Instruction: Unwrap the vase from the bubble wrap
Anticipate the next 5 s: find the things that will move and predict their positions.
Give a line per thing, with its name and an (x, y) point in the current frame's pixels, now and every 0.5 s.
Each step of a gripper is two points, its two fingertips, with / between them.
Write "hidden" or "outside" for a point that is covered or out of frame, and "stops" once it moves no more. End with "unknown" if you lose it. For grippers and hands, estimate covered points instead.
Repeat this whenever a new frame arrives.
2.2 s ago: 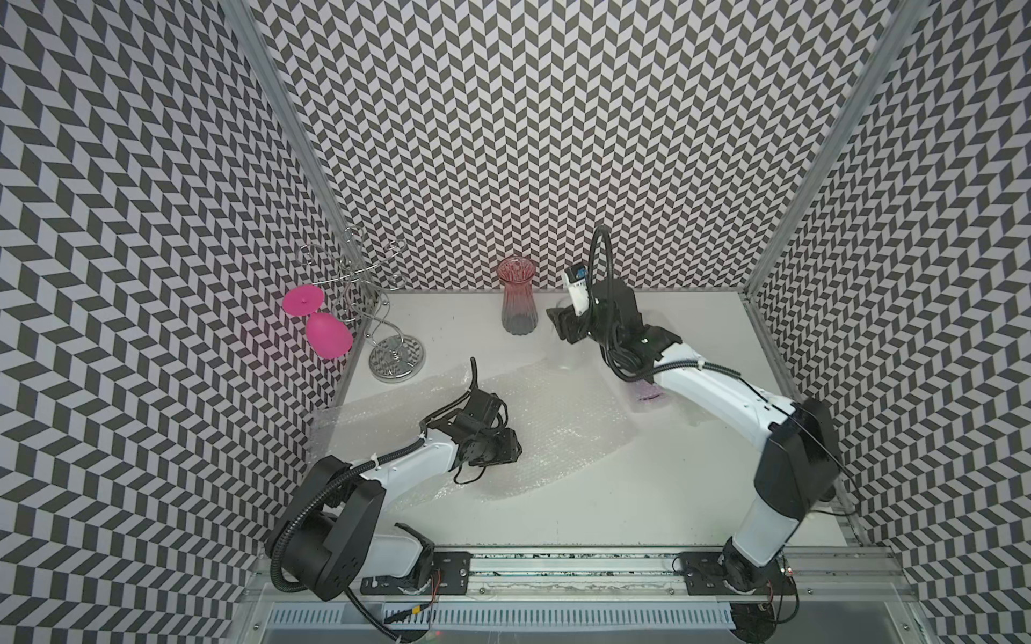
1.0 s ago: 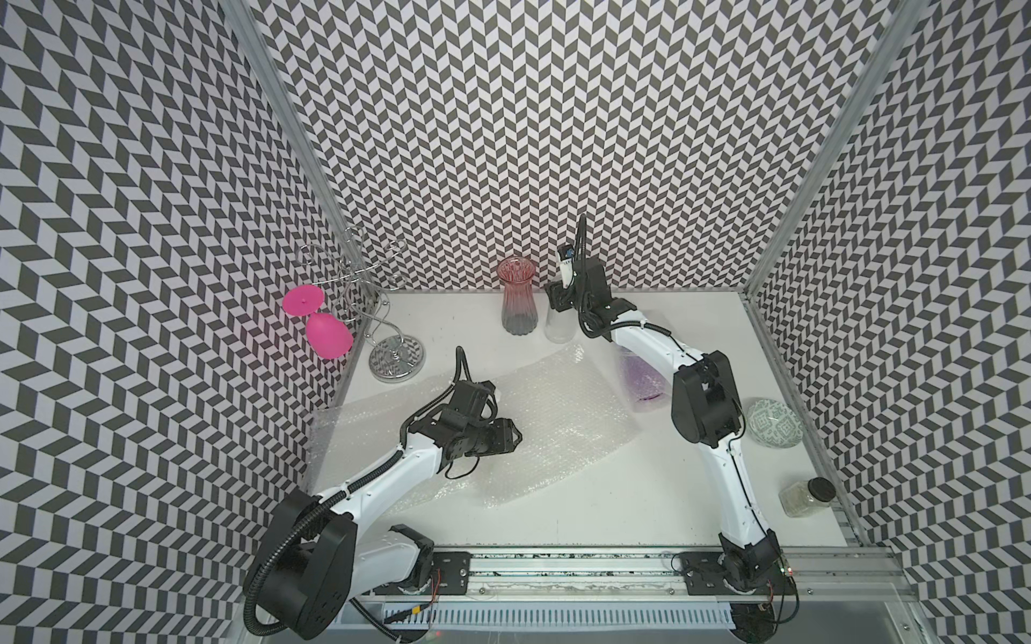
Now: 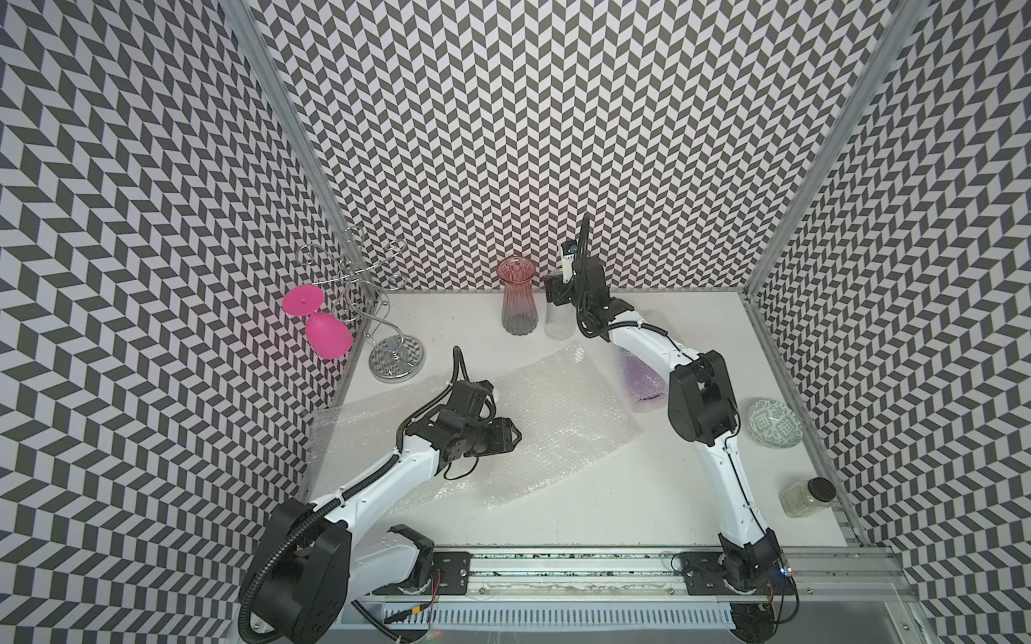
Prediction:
bubble wrap sheet: (543, 423) (543, 423) (543, 423) (543, 423) (543, 423) (543, 423) (543, 423) (514, 400) (478, 370) (461, 406) (427, 419)
left gripper: (522, 433)/(522, 438) (520, 429)/(520, 435) (519, 426)/(519, 432) (515, 421)/(515, 427) (499, 419)/(499, 426) (487, 428)/(488, 437) (488, 448)/(488, 454) (464, 414)/(464, 419) (433, 365)/(435, 370) (408, 388)/(409, 393) (379, 403)/(380, 408)
right gripper: (543, 280)/(554, 295) (541, 279)/(551, 298) (539, 279)/(547, 302) (569, 333)/(581, 363) (589, 393)/(610, 425) (587, 421)/(615, 453) (578, 425)/(607, 456) (572, 424)/(601, 453) (567, 422)/(596, 451) (575, 417)/(609, 451) (590, 412)/(626, 451)

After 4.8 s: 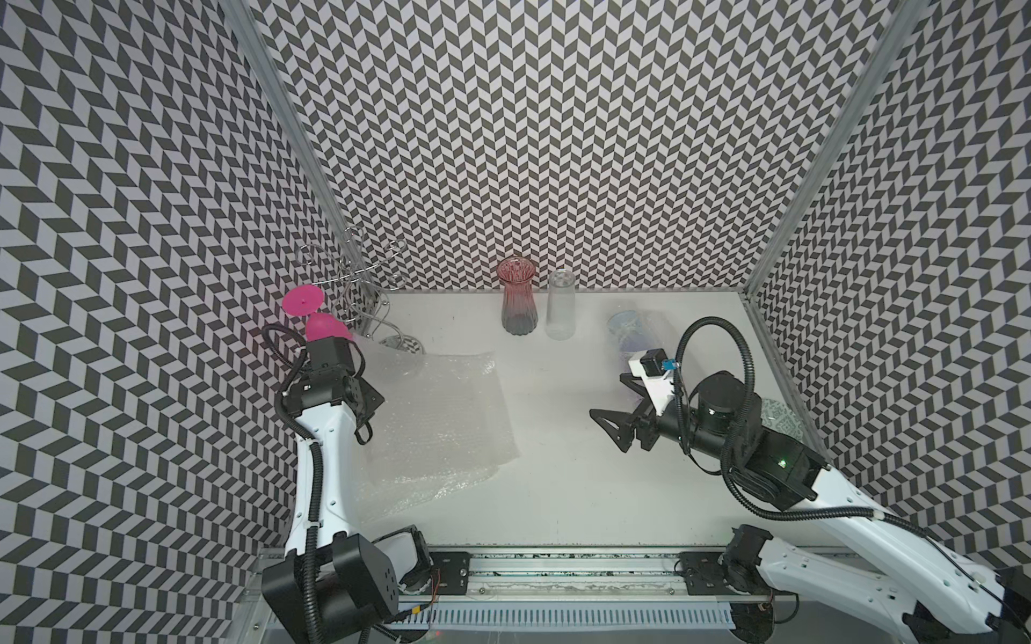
blue and purple glass vase: (638, 357) (638, 357) (638, 357) (638, 357) (636, 358) (631, 361) (610, 381) (600, 393) (600, 393) (581, 392) (566, 387)
bubble wrap sheet: (432, 411) (419, 431) stops
bubble wrap sheet: (638, 357) (638, 357) (638, 357) (638, 357) (636, 358) (631, 361) (610, 381) (600, 393) (600, 393) (581, 390) (566, 386)
left gripper: (382, 398)/(383, 402) (375, 412)/(375, 417) (401, 386)/(408, 401) (517, 414)/(519, 424) (569, 413)/(569, 421) (569, 410)/(569, 417) (562, 408)/(562, 415) (572, 396)/(572, 402) (610, 384)/(609, 392) (590, 378)/(590, 384) (560, 375)/(560, 381)
right gripper: (590, 412)/(625, 451) (591, 412)/(627, 451) (580, 412)/(612, 446) (602, 371)/(613, 395) (622, 348)/(624, 370) (626, 349)/(627, 369) (601, 376)/(607, 394) (595, 389)/(607, 404) (623, 391)/(635, 404) (629, 402)/(641, 413) (626, 411)/(639, 421)

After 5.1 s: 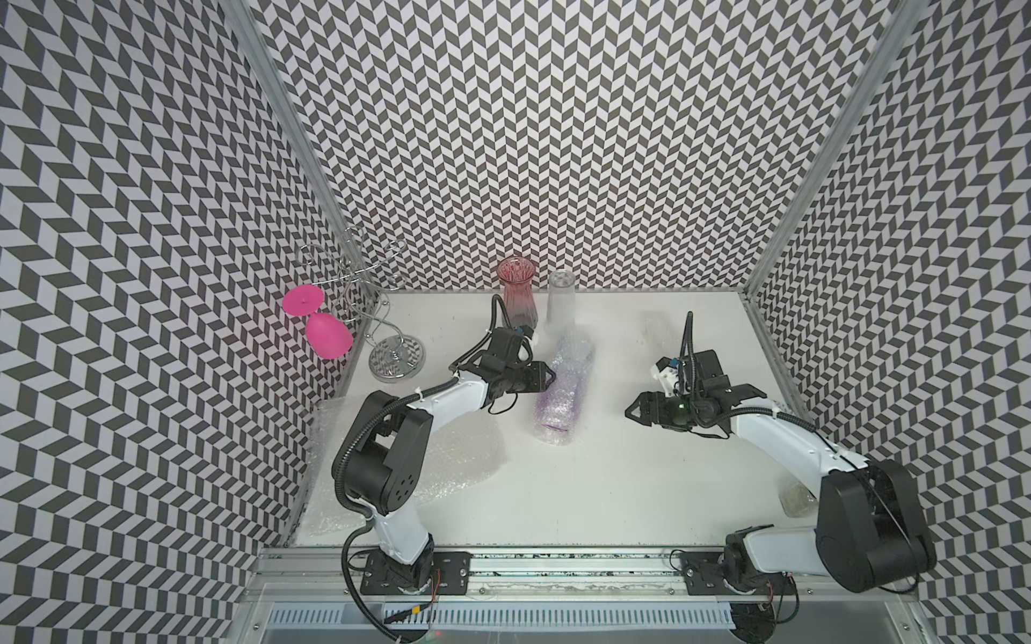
blue and purple glass vase: (564, 386) (567, 390) (569, 398) (569, 399) (569, 399) (569, 399) (569, 398) (571, 399) (570, 412) (565, 415) (562, 417)
bubble wrap sheet: (564, 385) (567, 390) (569, 398) (569, 399) (569, 399) (569, 399) (569, 400) (571, 402) (572, 415) (567, 419) (562, 420)
left gripper: (554, 375)/(554, 380) (541, 401)/(541, 407) (551, 421)/(551, 427) (561, 440)/(560, 447) (571, 449)/(568, 456) (568, 442)/(565, 450) (565, 442)/(562, 449) (556, 452)/(553, 459) (559, 435)/(557, 446) (535, 385)/(535, 391) (530, 394)/(530, 399)
right gripper: (625, 412)/(638, 422) (601, 419)/(615, 430) (590, 429)/(603, 438) (586, 434)/(596, 440) (589, 434)/(593, 439) (590, 433)/(593, 438) (592, 434)/(595, 438) (602, 436)/(605, 441) (603, 431)/(612, 441) (559, 382)/(569, 393) (541, 386)/(549, 396)

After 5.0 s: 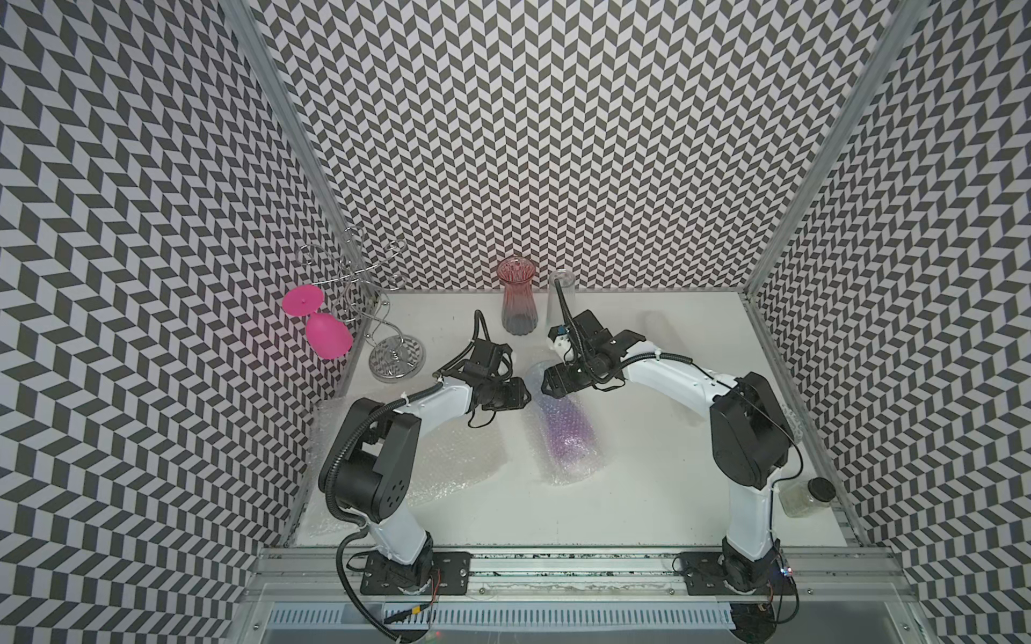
blue and purple glass vase: (562, 417) (561, 416) (562, 416) (568, 417) (575, 419) (552, 421) (552, 418) (570, 413) (583, 410) stops
left gripper: (530, 394)/(530, 399) (528, 387)/(528, 392) (527, 382)/(527, 387) (526, 382)/(526, 387) (525, 383)/(525, 388) (516, 387)/(516, 392) (513, 383)/(513, 388) (519, 384)/(519, 389) (514, 390)/(514, 395) stops
right gripper: (541, 386)/(549, 396) (548, 382)/(554, 390) (555, 379)/(560, 386) (568, 385)/(573, 391) (582, 390)/(586, 396) (595, 391)/(600, 397) (594, 376)/(600, 386) (554, 386)/(567, 403) (534, 403)/(551, 415) (539, 397)/(557, 402) (544, 391)/(564, 390)

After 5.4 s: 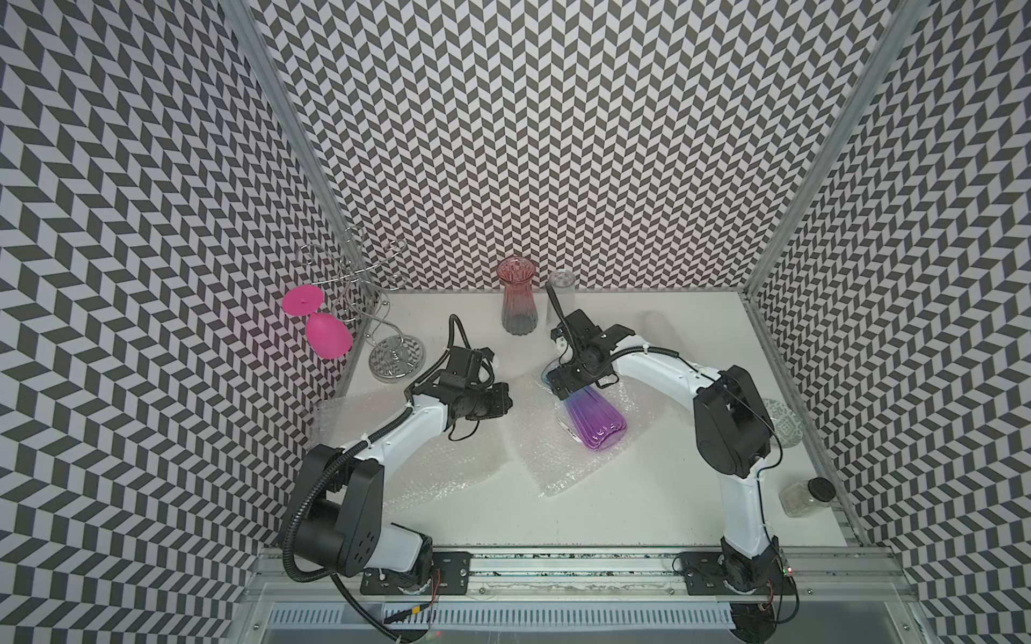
blue and purple glass vase: (586, 409) (587, 407) (588, 406) (594, 399) (617, 385) (623, 350) (619, 327) (606, 312) (596, 304) stops
bubble wrap sheet: (575, 423) (577, 424) (579, 425) (580, 427) (580, 424) (585, 428) (591, 440) stops
left gripper: (512, 401)/(512, 406) (512, 402)/(512, 406) (512, 402)/(512, 407) (512, 402)/(512, 407) (512, 421)/(512, 426) (519, 434)/(519, 439) (519, 446)/(519, 451) (514, 462)/(514, 467) (511, 454)/(509, 459) (511, 448)/(509, 453) (511, 442)/(509, 447)
right gripper: (548, 386)/(569, 380) (550, 388)/(570, 379) (552, 389)/(572, 378) (561, 378)/(580, 367) (590, 358)/(612, 350) (602, 325)/(626, 322) (606, 304)/(628, 306) (594, 295)/(615, 301) (585, 295)/(606, 299) stops

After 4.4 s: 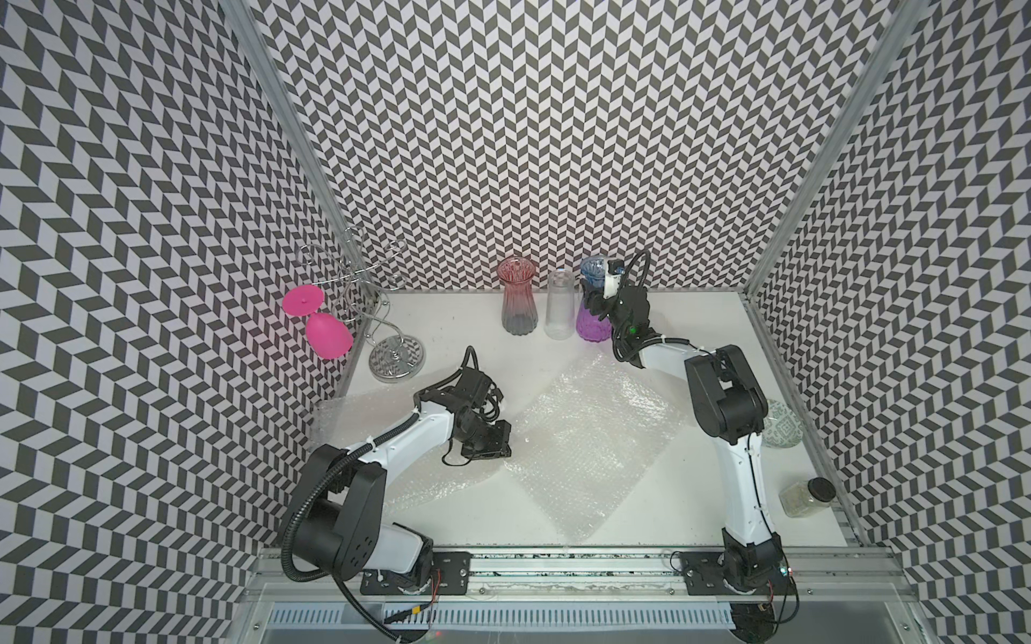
bubble wrap sheet: (593, 444) (594, 443) (598, 441) (598, 439) (599, 437) (599, 436) (599, 432) (599, 431) (594, 429) (586, 427) (582, 425)
left gripper: (511, 449)/(509, 454) (511, 443)/(509, 448) (511, 440)/(509, 444) (511, 435)/(510, 439) (512, 430)/(512, 434) (513, 425)/(513, 430) (514, 419)/(514, 424) (515, 413)/(515, 418) (512, 402)/(512, 407) (508, 386)/(508, 391) (506, 377)/(506, 382)
right gripper: (583, 293)/(604, 298) (585, 299)/(606, 303) (586, 301)/(609, 306) (590, 305)/(613, 310) (594, 310)/(616, 315) (596, 308)/(619, 313) (595, 305)/(619, 311) (602, 308)/(622, 324) (610, 313)/(622, 340) (607, 343)/(622, 375) (606, 361)/(622, 396)

